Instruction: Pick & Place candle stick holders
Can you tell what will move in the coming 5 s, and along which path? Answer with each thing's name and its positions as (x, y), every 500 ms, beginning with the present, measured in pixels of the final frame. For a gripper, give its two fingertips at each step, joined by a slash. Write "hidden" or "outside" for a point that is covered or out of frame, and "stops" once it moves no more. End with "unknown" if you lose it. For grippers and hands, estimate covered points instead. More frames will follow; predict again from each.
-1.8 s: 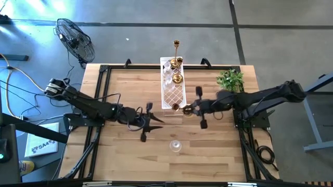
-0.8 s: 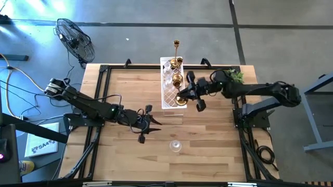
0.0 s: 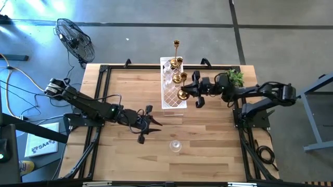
gold candlestick holder: (183, 87) (180, 88) (178, 88) (179, 87) (179, 87) (179, 88) stops
robot's right gripper: (181, 88)/(181, 88) (177, 91)/(177, 90) (176, 90)/(176, 90) (176, 88)/(176, 88) (176, 87)/(176, 87) (176, 89)/(176, 88) (175, 89)/(175, 88) (175, 88)/(175, 88) (173, 89)/(173, 89) stops

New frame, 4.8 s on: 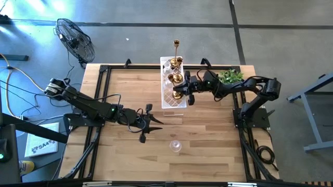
robot's left gripper: (164, 124)/(163, 128) (164, 124)/(163, 129) (163, 124)/(163, 129) (163, 125)/(162, 129) (162, 125)/(162, 129) (162, 125)/(161, 129) (162, 125)/(161, 129) (161, 126)/(160, 130) (167, 135)/(165, 139) (169, 135)/(168, 139) (170, 132)/(168, 142)
robot's right gripper: (173, 90)/(173, 89) (173, 90)/(173, 87) (173, 93)/(173, 87) (172, 92)/(172, 86) (173, 91)/(173, 85) (177, 88)/(177, 82) (181, 85)/(182, 79) (186, 95)/(186, 88) (211, 142)/(204, 137) (209, 147)/(203, 142) (208, 148)/(202, 142)

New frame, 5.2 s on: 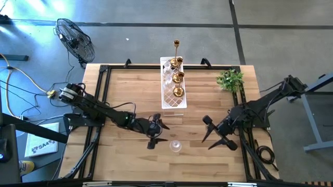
robot's left gripper: (170, 130)/(168, 141) (172, 134)/(170, 144) (174, 137)/(172, 147) (176, 140)/(174, 149) (177, 142)/(174, 150) (178, 143)/(174, 152) (179, 145)/(175, 154) (180, 147)/(175, 154) (178, 149)/(175, 153) (178, 149)/(176, 152) (179, 146)/(177, 149)

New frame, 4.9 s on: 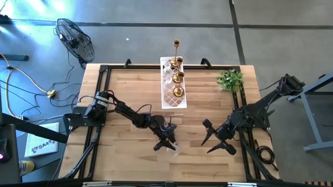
clear glass candle holder: (173, 149) (175, 143) (174, 132) (173, 120) (171, 108) (169, 97) stops
robot's left gripper: (178, 147)/(176, 150) (180, 142)/(178, 145) (180, 133)/(179, 137) (177, 121)/(176, 125) (173, 102)/(174, 106) (169, 90)/(171, 94) (171, 92)/(173, 96) (172, 95)/(173, 98) (173, 97)/(174, 100) (171, 96)/(174, 104) (163, 89)/(166, 97)

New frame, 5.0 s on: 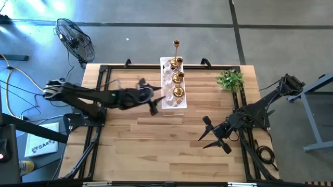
robot's left gripper: (163, 89)/(166, 97) (141, 80)/(145, 88) (127, 76)/(128, 78) (107, 85)/(107, 85) (124, 103)/(124, 103) (128, 107)/(128, 107) (130, 107)/(130, 107) (132, 109)/(132, 109) stops
robot's right gripper: (203, 148)/(198, 141) (195, 134)/(193, 127) (207, 115)/(207, 108) (230, 96)/(230, 95) (226, 104)/(226, 104) (217, 112)/(217, 112) (214, 115)/(214, 115) (214, 117)/(214, 117) (215, 121)/(215, 121) (216, 121)/(216, 121) (214, 118)/(214, 118)

